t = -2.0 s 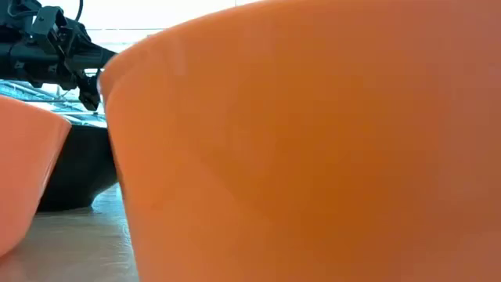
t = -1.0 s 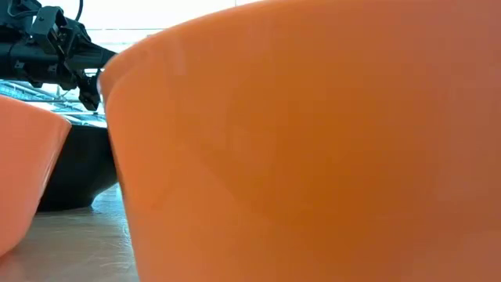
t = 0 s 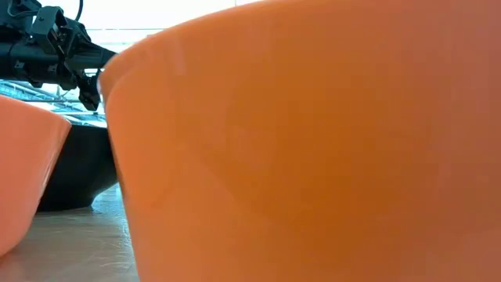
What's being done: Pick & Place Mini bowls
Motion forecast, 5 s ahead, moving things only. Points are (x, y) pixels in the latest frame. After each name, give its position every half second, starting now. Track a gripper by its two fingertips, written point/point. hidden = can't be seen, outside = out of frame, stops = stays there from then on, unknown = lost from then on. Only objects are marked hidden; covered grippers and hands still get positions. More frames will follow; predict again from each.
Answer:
robot's right gripper: (409, 81)/(409, 81) (409, 81)/(409, 81) (409, 81)/(409, 81) (409, 81)/(409, 81) (409, 81)/(409, 81) (409, 81)/(409, 81) (400, 79)/(400, 79) (384, 76)/(384, 76) (381, 48)/(381, 48) outside outside

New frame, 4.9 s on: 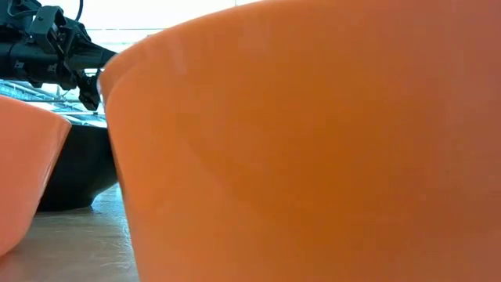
robot's right gripper: outside (494, 77)/(475, 87) (487, 131)/(476, 142) (492, 142)/(479, 154) (480, 146)/(473, 150) (466, 125)/(465, 126) outside outside outside (265, 57)/(265, 57) (280, 71)/(280, 71)

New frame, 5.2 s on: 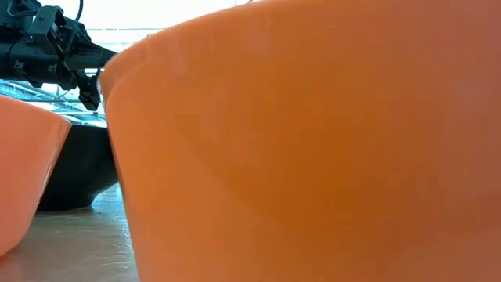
black mini bowl: (59, 167) (59, 167) (59, 167) (59, 167) (59, 167) (59, 167) (59, 167) (59, 167) (59, 167) (68, 165) (78, 164)
robot's left gripper: (136, 81)/(127, 60) (136, 81)/(127, 60) (136, 81)/(127, 60) (136, 81)/(127, 60) (136, 79)/(127, 58) (122, 38)/(92, 5) (105, 61)/(91, 15) (42, 138)/(54, 107) (19, 175)/(31, 155) (47, 178)/(62, 166) (42, 180)/(55, 176)
robot's right gripper: (277, 72)/(277, 72) (278, 86)/(280, 87) (275, 49)/(280, 59) outside/(331, 8) outside/(367, 1) outside/(371, 2) outside outside outside outside outside

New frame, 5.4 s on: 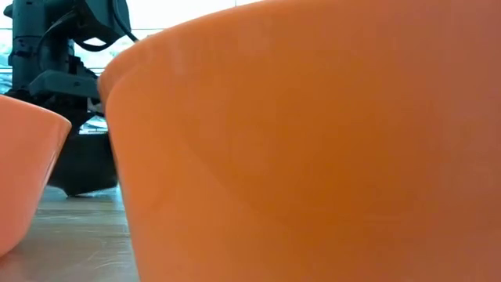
black mini bowl: (86, 162) (82, 166) (81, 167) (81, 167) (81, 167) (79, 167) (78, 167) (70, 167) (38, 165) stops
robot's left gripper: (41, 179)/(56, 177) (50, 159)/(67, 152) (46, 135)/(62, 131) (48, 136)/(66, 130) (30, 153)/(53, 148) (17, 152)/(30, 138) (42, 151)/(58, 141) (30, 168)/(35, 154) outside (0, 169)/(2, 163) (14, 169)/(19, 163)

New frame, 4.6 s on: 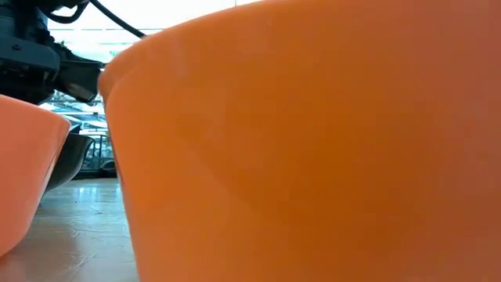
black mini bowl: (38, 165) (38, 165) (38, 165) (41, 139) (51, 73) (125, 2) hidden hidden hidden hidden hidden
robot's left gripper: (6, 169)/(9, 163) (17, 168)/(21, 163) (36, 164)/(38, 160) (37, 162)/(37, 161) (58, 103)/(58, 102) outside outside outside outside outside outside
robot's right gripper: outside outside outside outside outside outside outside outside outside outside (277, 8)/(277, 8)

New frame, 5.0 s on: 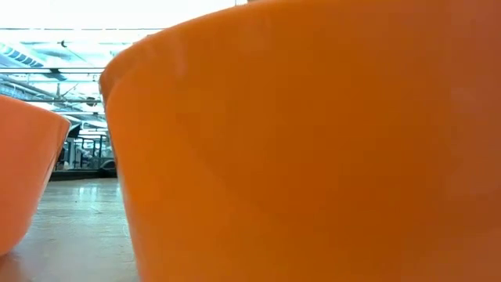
robot's left gripper: outside outside outside outside outside outside outside outside (190, 102)/(215, 55) (174, 147)/(202, 111) (184, 190)/(217, 156)
robot's right gripper: (277, 8)/(277, 8) (274, 59)/(274, 59) (279, 68)/(279, 68) (277, 65)/(280, 69) (268, 24)/(272, 35) outside outside (321, 78)/(298, 63) outside outside outside

